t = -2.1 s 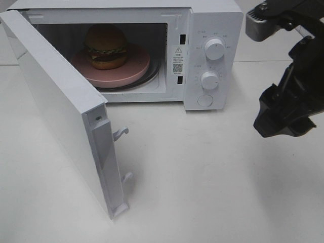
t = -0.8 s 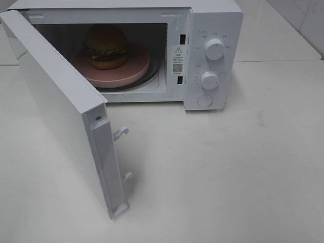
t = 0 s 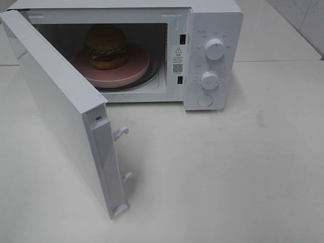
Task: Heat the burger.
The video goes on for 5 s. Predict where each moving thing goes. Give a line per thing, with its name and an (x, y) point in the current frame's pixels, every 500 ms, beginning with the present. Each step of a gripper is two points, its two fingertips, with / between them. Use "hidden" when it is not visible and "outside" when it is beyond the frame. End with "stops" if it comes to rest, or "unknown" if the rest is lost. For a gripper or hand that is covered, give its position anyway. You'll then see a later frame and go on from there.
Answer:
white microwave door: (64, 107) (64, 107) (64, 107) (64, 107) (64, 107) (64, 107) (64, 107) (64, 107) (64, 107) (78, 97) (92, 86)

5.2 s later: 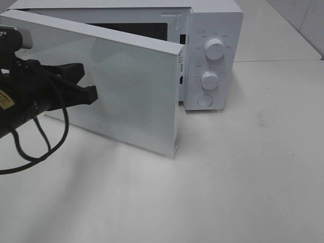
white microwave door: (97, 82) (103, 69) (103, 65) (103, 63) stops
left gripper: (81, 68)/(38, 65) (117, 52)/(78, 50) (144, 43)/(106, 43) (158, 42)/(121, 42) (163, 44)/(126, 43) (192, 64)/(153, 61) (179, 103)/(138, 101) (111, 114)/(78, 114) outside outside outside

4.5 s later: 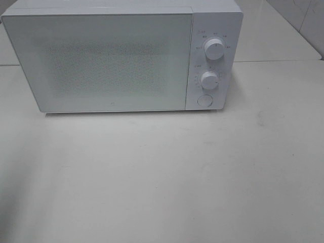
right gripper: outside outside outside outside outside outside outside outside (319, 32)/(323, 32) (304, 42)/(323, 42) (285, 56)/(317, 57)

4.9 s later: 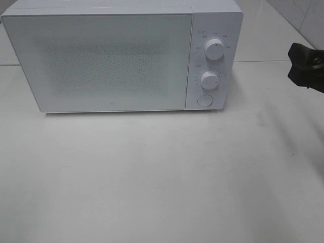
right gripper: (293, 49)/(323, 50) (261, 75)/(300, 76) (229, 102)/(275, 102) (209, 107)/(255, 105) (201, 108)/(247, 108) (201, 101)/(244, 102) (196, 86)/(236, 87) (192, 76)/(229, 78) (192, 77)/(228, 78) (198, 78)/(221, 79) (201, 78)/(218, 82)

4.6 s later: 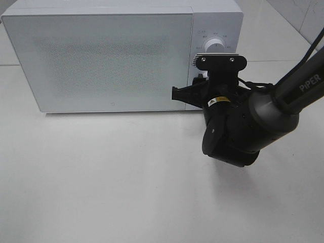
right gripper: (200, 79)/(218, 80) (201, 77)/(217, 82) (202, 76)/(216, 84) (204, 74)/(215, 87) (208, 72)/(211, 89) (211, 72)/(208, 89) (213, 72)/(206, 89) (213, 71)/(206, 91) (213, 69)/(205, 92) (209, 67)/(214, 98) (193, 79)/(222, 100)

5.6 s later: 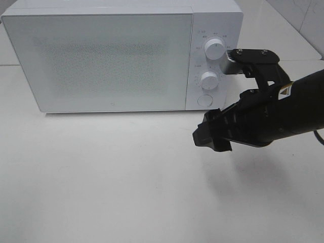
right gripper: (198, 137)/(221, 145) outside outside outside outside outside outside outside (302, 30)/(323, 31) (301, 38)/(323, 39) (289, 59)/(321, 60)

